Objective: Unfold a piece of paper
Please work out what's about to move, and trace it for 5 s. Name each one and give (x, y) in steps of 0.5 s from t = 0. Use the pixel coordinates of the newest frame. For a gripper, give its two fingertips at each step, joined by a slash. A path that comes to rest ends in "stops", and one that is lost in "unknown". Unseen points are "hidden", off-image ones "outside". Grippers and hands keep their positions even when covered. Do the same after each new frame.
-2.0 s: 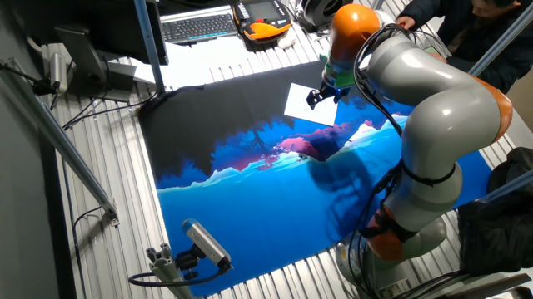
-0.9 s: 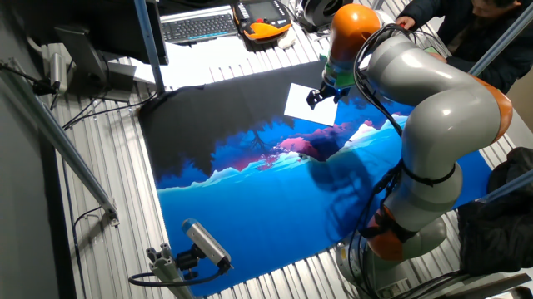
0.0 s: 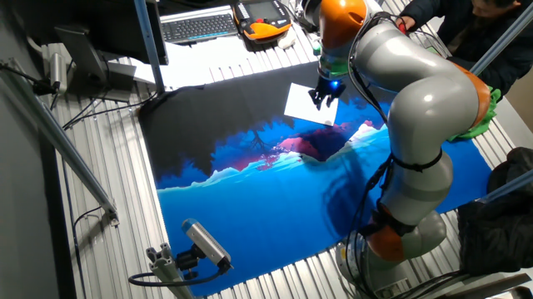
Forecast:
gripper: (317, 108)/(326, 106) (322, 107)/(322, 107) (322, 107)/(322, 107) (322, 107)/(322, 107) (321, 107)/(321, 107) (322, 107)/(322, 107) (321, 107)/(322, 106) (324, 97)/(326, 96) (325, 90)/(327, 89) stops

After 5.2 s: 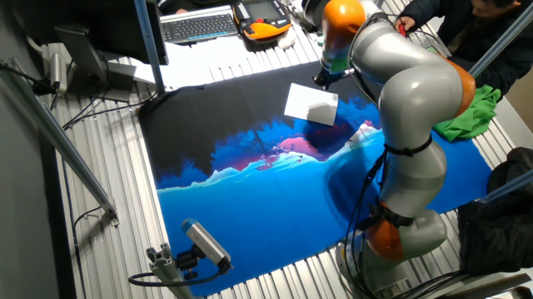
gripper: (324, 88)/(324, 88) (324, 86)/(324, 86) (324, 80)/(326, 79) (325, 80)/(327, 80) (324, 82)/(326, 81) (323, 84)/(325, 83) (322, 85)/(324, 85) (320, 89)/(322, 89) (318, 91)/(320, 90) (317, 94)/(319, 94) (319, 102)/(319, 102)

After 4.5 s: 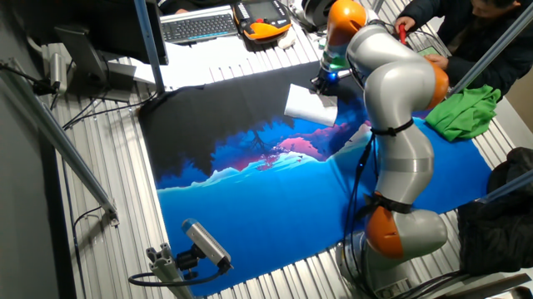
white folded paper: (311, 105) (311, 107) (311, 107) (311, 107) (311, 107) (311, 108) (310, 111) (308, 115) (306, 119) stops
gripper: (317, 94)/(319, 94) (319, 102)/(319, 102) (319, 106)/(319, 106) (320, 106)/(320, 106) (319, 106)/(319, 106) (319, 107)/(319, 107) (314, 118)/(314, 118) (310, 129)/(310, 129) (309, 134)/(309, 134) stops

